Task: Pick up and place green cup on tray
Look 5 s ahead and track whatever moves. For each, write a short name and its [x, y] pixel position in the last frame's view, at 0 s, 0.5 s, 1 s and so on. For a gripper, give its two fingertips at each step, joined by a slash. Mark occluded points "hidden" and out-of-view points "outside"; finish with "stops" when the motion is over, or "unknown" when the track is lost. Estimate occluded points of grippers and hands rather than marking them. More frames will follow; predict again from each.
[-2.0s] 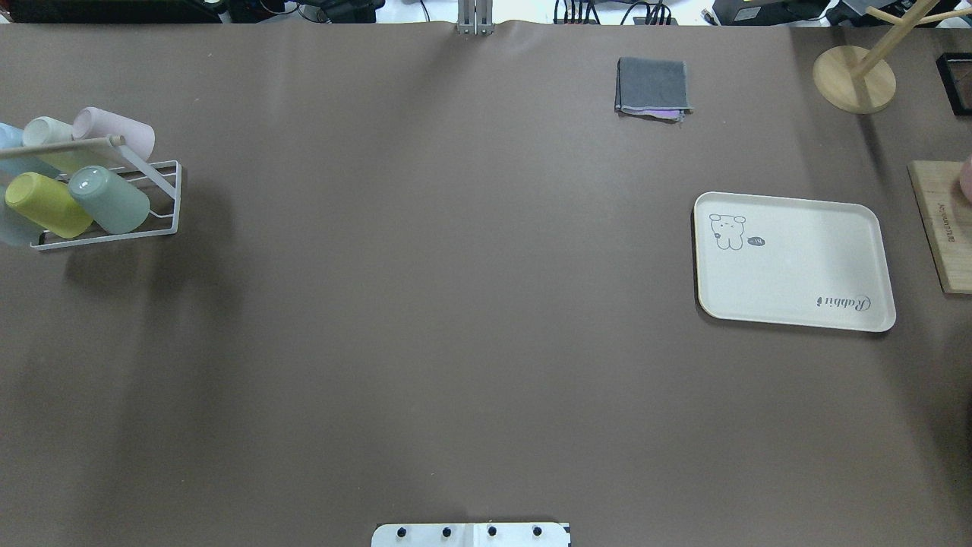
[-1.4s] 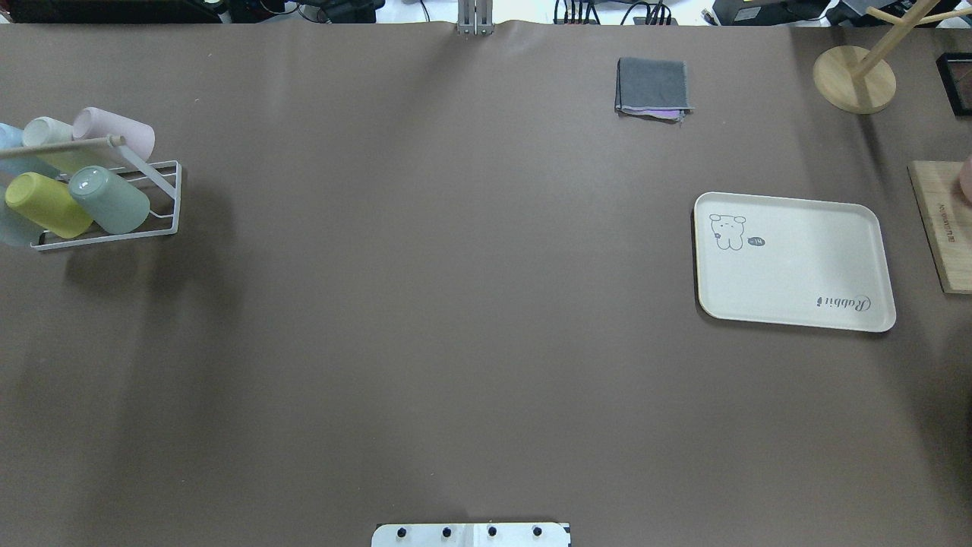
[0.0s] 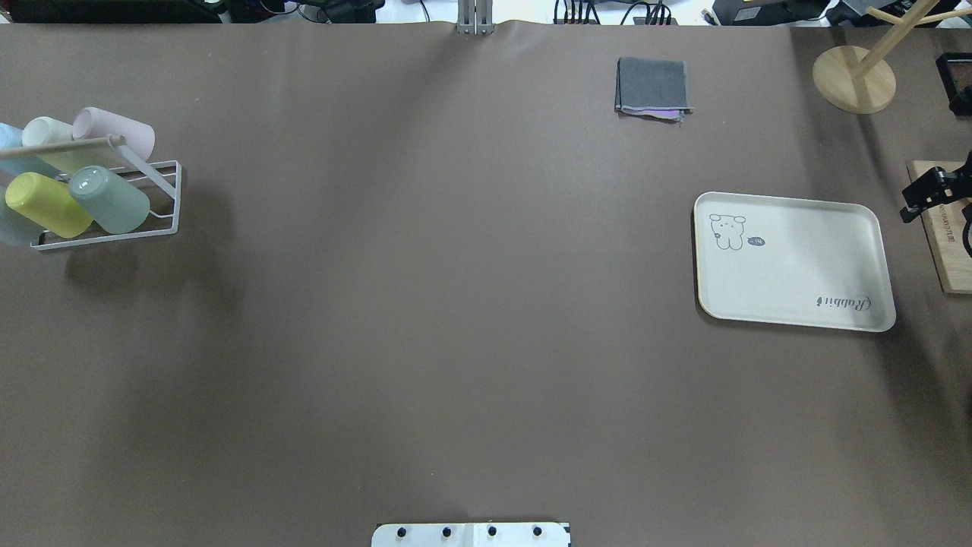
white rectangular tray: [794, 261] [794, 261] [794, 261] [794, 261] [794, 261] [794, 261] [793, 260] [791, 257] [789, 255] [786, 239] [755, 233]
robot's left gripper: outside outside/[63, 202] [75, 205]/[128, 252] [60, 212]/[72, 271] [65, 217]/[66, 279] [100, 226]/[72, 278] [124, 222]/[69, 254] [136, 222]/[78, 247] [142, 208]/[81, 230] [146, 199]/[86, 220] [134, 195]/[75, 217]
robot's right gripper: [902, 223]/[959, 220] [875, 236]/[932, 237] [874, 251]/[919, 251] [878, 260]/[909, 260] [873, 265]/[901, 265] [873, 267]/[894, 268] [882, 269]/[886, 269] [882, 270]/[885, 270] [880, 259]/[883, 259] [883, 238]/[885, 238] [865, 229]/[867, 229]

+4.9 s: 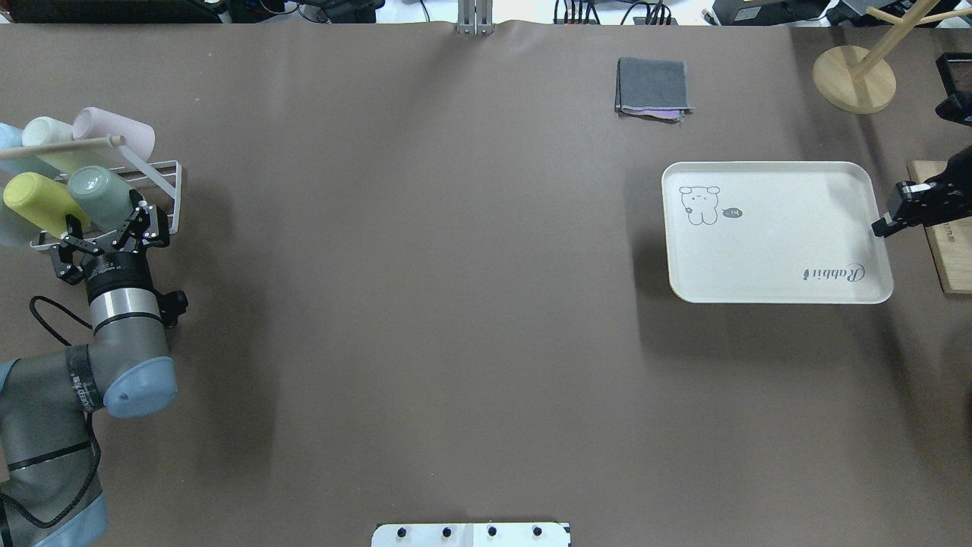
green cup: [102, 198] [107, 199] [101, 195] [62, 181] [21, 128] [95, 155] [194, 199] [298, 253] [370, 303] [408, 284] [437, 269]
white rectangular tray: [778, 232] [685, 237] [574, 259] [474, 284] [431, 307] [422, 314] stops
robot's left gripper: [134, 195]/[75, 217] [145, 193]/[87, 215] [135, 185]/[82, 205] [95, 171]/[50, 187] [53, 113]/[2, 131] [74, 105]/[50, 133] [170, 156]/[182, 196] [291, 226]/[316, 268] [395, 297]/[420, 334] [431, 260]/[457, 292] [432, 261]/[457, 289]
robot's right gripper: [874, 232]/[877, 232] [798, 227]/[800, 228] [674, 253]/[676, 253] [582, 275]/[585, 275] [531, 298]/[533, 298] [516, 309]/[519, 309] [524, 271]/[562, 277] [646, 232]/[696, 233] [777, 218]/[826, 219] [898, 198]/[952, 196] outside

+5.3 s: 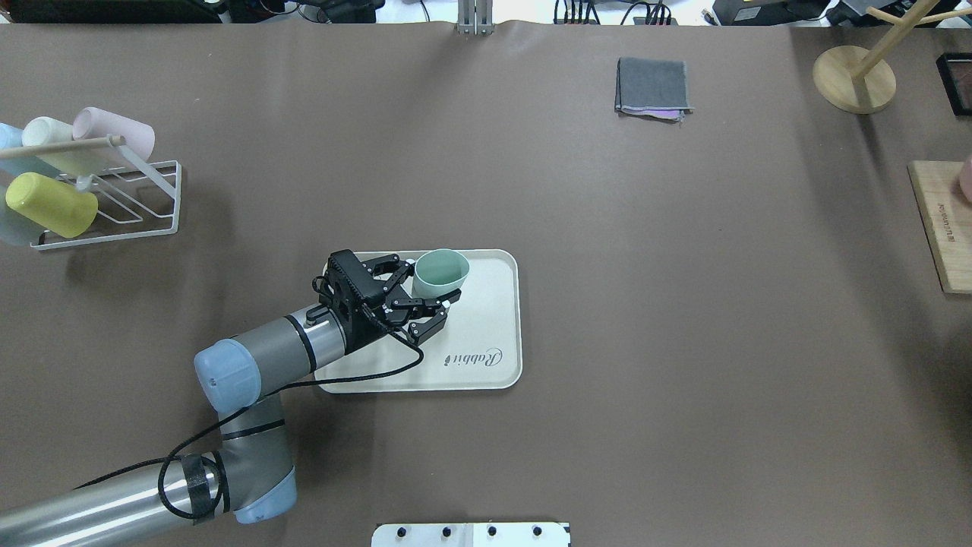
green cup: [439, 277] [442, 290] [444, 295] [442, 300] [437, 309] stops
robot's left gripper: [435, 272]/[459, 301] [437, 281]/[460, 310] [440, 287]/[462, 316] [442, 284]/[465, 317] [433, 280]/[464, 324] [425, 273]/[456, 321] [429, 211]/[469, 260] [317, 63]/[371, 105] outside/[155, 24] outside outside

